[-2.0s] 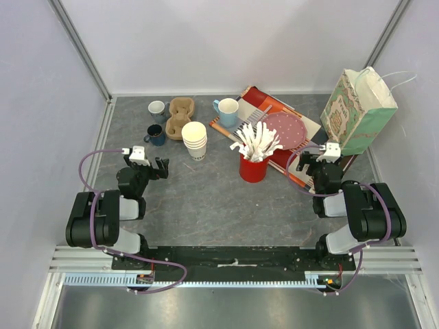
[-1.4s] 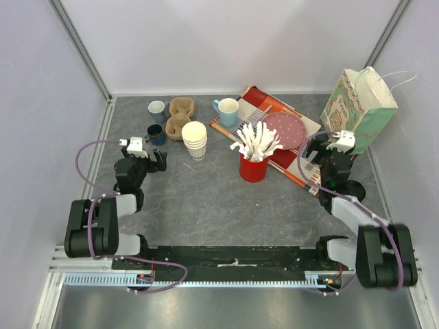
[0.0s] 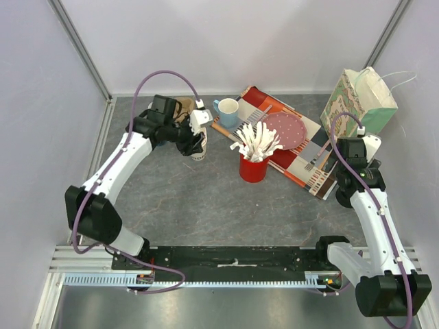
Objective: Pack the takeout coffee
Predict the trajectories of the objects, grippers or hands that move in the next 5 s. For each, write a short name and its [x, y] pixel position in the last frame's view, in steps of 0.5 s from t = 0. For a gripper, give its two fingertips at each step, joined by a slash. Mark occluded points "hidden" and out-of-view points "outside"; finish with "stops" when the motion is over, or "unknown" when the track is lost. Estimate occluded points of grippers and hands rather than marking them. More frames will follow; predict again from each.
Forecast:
single white paper cup: [195, 138] [195, 138] [195, 138] [195, 138] [195, 140] [195, 141] [194, 151] [179, 158] [175, 154] [177, 154] [176, 151]
stack of white paper cups: [195, 143] [195, 143] [195, 143] [195, 143] [197, 145] [197, 145] [194, 155] [180, 163] [176, 159] stops
robot's left gripper: [198, 140]/[202, 150] [201, 135]/[204, 142] [201, 137]/[202, 139] [201, 138]/[202, 140] [201, 139]/[201, 139] [199, 142]/[199, 142] [197, 153]/[197, 153] [184, 158]/[184, 158] [178, 154]/[178, 154] stops
robot's right gripper: [334, 168]/[356, 179] [327, 166]/[350, 175] [327, 165]/[350, 174] [327, 164]/[351, 173] [327, 164]/[351, 173] [321, 161]/[344, 168] [259, 121]/[273, 119] [202, 127]/[211, 130] [227, 100]/[234, 107] [187, 142]/[195, 146] [184, 144]/[190, 148]

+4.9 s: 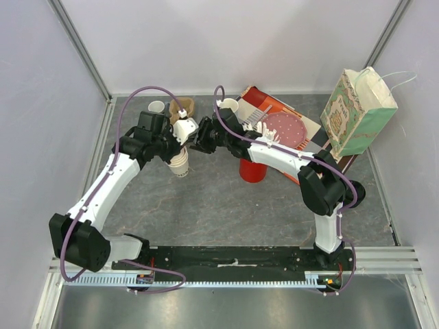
single white paper cup: [176, 154] [176, 126] [176, 142] [197, 192] [209, 186] stops
robot's left gripper: [180, 152]/[180, 152] [175, 124]/[175, 124] [175, 143]/[175, 143] [199, 192]/[199, 192] [214, 188]/[214, 188] [213, 181]/[216, 205] [182, 145]/[191, 162] [180, 153]/[184, 162] [183, 158]/[183, 158] [182, 153]/[182, 153] [183, 153]/[183, 153]
robot's right gripper: [184, 143]/[190, 147] [183, 150]/[190, 154] [197, 133]/[206, 137] [227, 108]/[237, 112] [228, 108]/[238, 112] [229, 109]/[239, 113] [228, 112]/[238, 116] [225, 115]/[235, 118] [220, 120]/[230, 123] [194, 143]/[201, 146] [190, 145]/[195, 148]

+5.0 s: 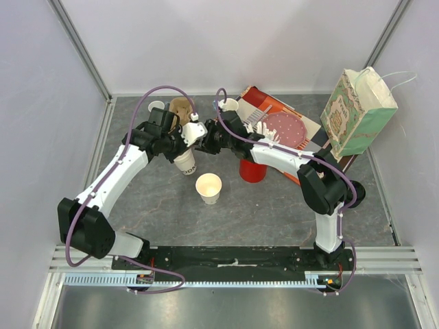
single white paper cup: [209, 188] [209, 188] [209, 188] [209, 188] [211, 190] [229, 202] [233, 205] stops
stack of white paper cups: [183, 158] [174, 166] [173, 163] [173, 159] [180, 165] [190, 171] [193, 174] [193, 174] [193, 175] [192, 177] [190, 180]
robot's left gripper: [183, 153]/[183, 153] [183, 151]/[183, 151] [181, 149]/[181, 149] [188, 163]/[188, 163] [189, 157]/[189, 157] [191, 159]/[191, 159] [193, 162]/[193, 162] [195, 172]/[196, 173] [185, 157]/[192, 170] [167, 152]/[174, 158] [173, 158]/[180, 164]
robot's right gripper: [189, 145]/[195, 148] [187, 151]/[193, 153] [190, 149]/[198, 152] [194, 138]/[203, 140] [196, 139]/[205, 141] [197, 138]/[206, 140] [192, 137]/[204, 139] [195, 154]/[203, 154] [196, 157]/[203, 156] stops

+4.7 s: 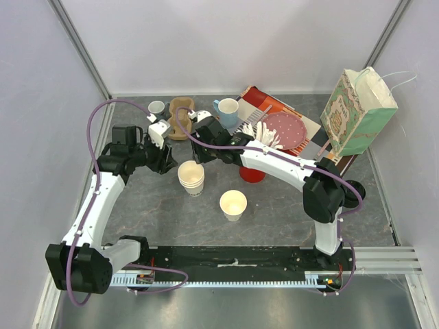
stack of white paper cups: [191, 178] [189, 181] [189, 181] [189, 181] [189, 179] [192, 172] [195, 168] [195, 163] [194, 161] [192, 166] [190, 169]
robot's left gripper: [169, 156]/[177, 163] [173, 159]/[180, 164] [172, 160]/[179, 164] [171, 160]/[178, 164] [171, 160]/[178, 165] [167, 159]/[175, 162] [177, 166]/[182, 166] [178, 165]/[182, 164] [175, 165]/[179, 165] [182, 144]/[191, 150] [182, 146]/[189, 154]
robot's right gripper: [194, 157]/[200, 155] [195, 161]/[199, 159] [195, 160]/[202, 156] [194, 164]/[198, 162] [197, 165]/[197, 165] [207, 157]/[207, 157] [204, 156]/[204, 156] [203, 152]/[203, 152] [200, 149]/[200, 149] [199, 152]/[199, 152] [195, 153]/[195, 153]

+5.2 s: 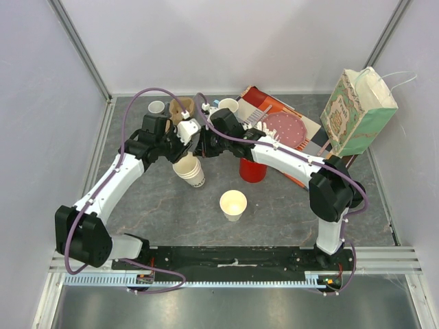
stack of white paper cups: [189, 169] [191, 171] [194, 169] [195, 169] [195, 169] [194, 169] [191, 165] [188, 161] [185, 157] [184, 158] [182, 158]
robot's left gripper: [183, 148]/[187, 153] [186, 153]/[187, 155] [185, 156]/[185, 156] [189, 152]/[194, 161] [200, 166]/[202, 178] [198, 166]/[199, 171] [198, 170]/[198, 170] [191, 159]/[191, 159] [189, 154]/[189, 154] stops
robot's right gripper: [195, 154]/[195, 154] [195, 155]/[195, 155] [195, 154]/[198, 154] [197, 154]/[202, 153] [197, 151]/[202, 150] [197, 151]/[201, 151] [196, 151]/[202, 150] [201, 136]/[210, 137] [194, 152]/[201, 153] [192, 154]/[197, 155] [192, 154]/[197, 155]

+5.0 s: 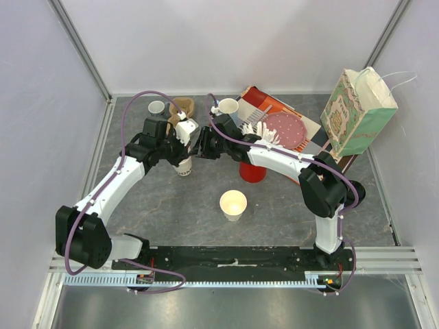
stack of white paper cups: [182, 158] [186, 157] [185, 159] [184, 160] [182, 163] [184, 161] [190, 166] [193, 172] [194, 170] [196, 164] [194, 164]
robot's left gripper: [189, 155]/[189, 155] [190, 150]/[190, 150] [189, 154]/[189, 154] [189, 153]/[189, 153] [189, 153]/[189, 153] [190, 148]/[190, 148] [195, 165]/[195, 165] [197, 169]/[197, 169] [196, 161]/[197, 167] [178, 139]/[188, 151] [179, 151]/[192, 166]
robot's right gripper: [192, 154]/[197, 155] [197, 155]/[203, 156] [198, 150]/[206, 152] [192, 152]/[198, 154] [192, 153]/[198, 154] [197, 157]/[203, 158] [204, 138]/[213, 139] [194, 151]/[206, 149] [203, 154]/[203, 154] [209, 153]/[209, 153] [207, 154]/[207, 154]

